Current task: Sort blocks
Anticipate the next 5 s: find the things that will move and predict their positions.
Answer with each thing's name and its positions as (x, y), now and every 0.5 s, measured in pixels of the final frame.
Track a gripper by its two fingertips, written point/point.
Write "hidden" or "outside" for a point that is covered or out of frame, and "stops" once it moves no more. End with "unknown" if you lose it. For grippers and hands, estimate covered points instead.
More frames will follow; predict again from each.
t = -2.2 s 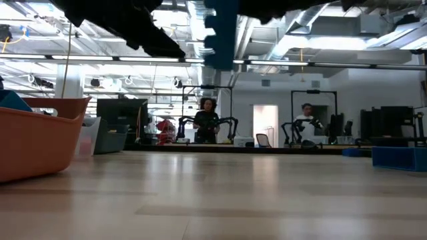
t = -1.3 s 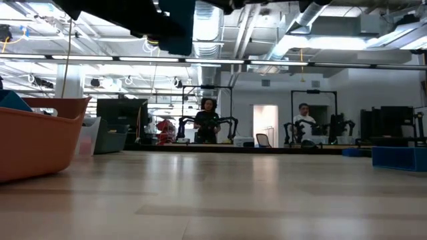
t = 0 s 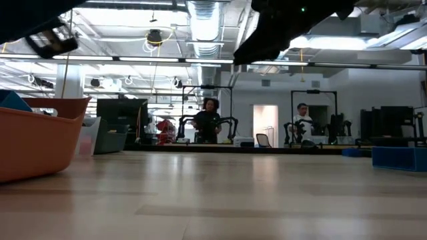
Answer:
teal notched block: (19, 12) hidden hidden hidden hidden (24, 110) stops
blue hollow rectangular block: (402, 159) (402, 159) (402, 159) (402, 159) (402, 159) (402, 159) (402, 159) (402, 159) (402, 157) (383, 143) (297, 82)
robot's left gripper: (15, 28)/outside outside outside outside (2, 53)/outside (64, 59)/(25, 50) (67, 58)/(27, 48) (63, 58)/(22, 46) (64, 57)/(22, 46) (73, 55)/(32, 44) (128, 50)/(103, 49)
robot's right gripper: (234, 57)/(234, 62) (245, 73)/(246, 78) (249, 72)/(250, 78) (266, 86)/(266, 91) (341, 111)/(338, 113) (383, 118)/(382, 115) (401, 144)/(405, 138) (390, 163)/(400, 156) (395, 165)/(400, 160) (371, 158)/(372, 157) (274, 91)/(278, 97)

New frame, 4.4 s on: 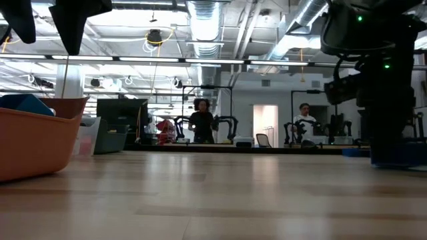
blue hollow rectangular block: (400, 155) (314, 94) (242, 37) (224, 1) (215, 1) hidden (78, 12) (18, 60) (12, 108) stops
robot's left gripper: (73, 55)/(32, 44) (113, 50)/(84, 45) (167, 39)/(161, 44) (194, 21)/(198, 25) (166, 10)/(168, 13) (127, 3)/outside outside outside outside outside outside
robot's right gripper: (378, 161)/(379, 160) (295, 109)/(298, 112) (226, 22)/(229, 33) outside outside (186, 5)/(189, 14) outside (50, 53)/(63, 62) (192, 39)/(186, 54) outside/(426, 80) outside

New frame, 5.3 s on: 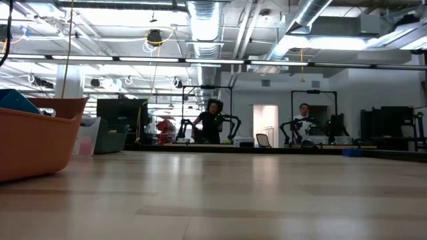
red block: hidden hidden hidden (353, 98) (250, 33) (210, 6) (208, 2) (183, 1) (161, 1) hidden hidden
robot's left gripper: outside outside outside outside outside outside outside outside (119, 29)/(117, 26) (53, 103)/(51, 105) (70, 84)/(66, 85)
robot's right gripper: outside outside outside (327, 105)/(325, 104) (198, 9)/(200, 13) (199, 5)/(200, 8) outside outside (217, 8)/(225, 13) (218, 7)/(226, 13) (243, 37)/(254, 36)

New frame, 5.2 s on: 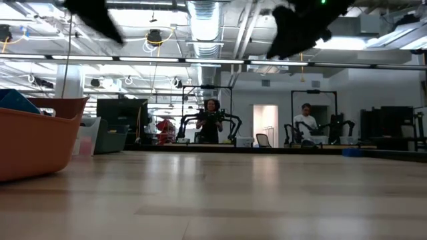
robot's left gripper: (120, 50)/(120, 47) (140, 36)/(142, 40) (152, 48)/(151, 51) (153, 48)/(151, 52) (154, 47)/(153, 50) (154, 46)/(153, 50) (154, 47)/(152, 51) (151, 51)/(150, 54) stops
robot's right gripper: (265, 56)/(277, 55) (306, 113)/(321, 110) (328, 138)/(343, 133) (341, 147)/(354, 139) (348, 140)/(349, 131) (374, 143)/(365, 135) (358, 152)/(348, 148) (331, 142)/(326, 140) (337, 132)/(344, 128) (348, 154)/(353, 145) (345, 156)/(346, 150)

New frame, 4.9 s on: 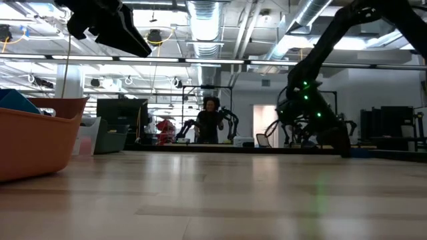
dark blue block: (356, 153) (352, 154) (352, 154) (352, 154) (353, 154) (349, 154) (344, 154) (329, 143) (257, 81) (226, 38) (225, 27)
robot's left gripper: (151, 52)/(149, 55) (151, 52)/(149, 55) (149, 54)/(147, 57) (137, 67)/(134, 69) (132, 70)/(130, 72) (135, 64)/(131, 66) (134, 64)/(131, 66) (134, 64)/(131, 66) (148, 57)/(144, 59) (167, 23)/(164, 17) outside
robot's right gripper: (349, 158)/(349, 151) (342, 145)/(335, 140) (336, 136)/(343, 128) (343, 145)/(355, 139) (337, 147)/(356, 146) (337, 161)/(354, 157) (337, 159)/(344, 155) (331, 145)/(334, 144) (251, 76)/(252, 79) (228, 42)/(229, 43) (225, 26)/(226, 28)

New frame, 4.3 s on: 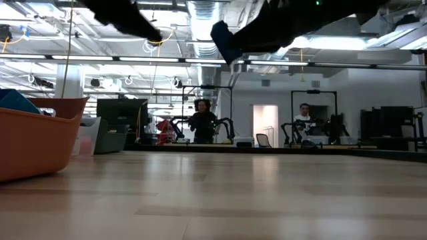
dark blue block: (226, 43) (225, 32) (224, 21) (224, 11) (163, 6) (80, 2) hidden hidden hidden hidden hidden
robot's left gripper: (160, 40)/(158, 37) outside outside (219, 4)/outside (220, 3)/outside outside outside outside outside (12, 54)/outside (42, 63)/(22, 44)
robot's right gripper: (227, 47)/(228, 49) (226, 30)/(227, 31) (223, 17)/(224, 19) (222, 11)/(223, 13) (223, 17)/(225, 22) (252, 29)/(252, 39) (251, 32)/(252, 41) (263, 42)/(263, 52) (380, 36)/(353, 67) outside outside

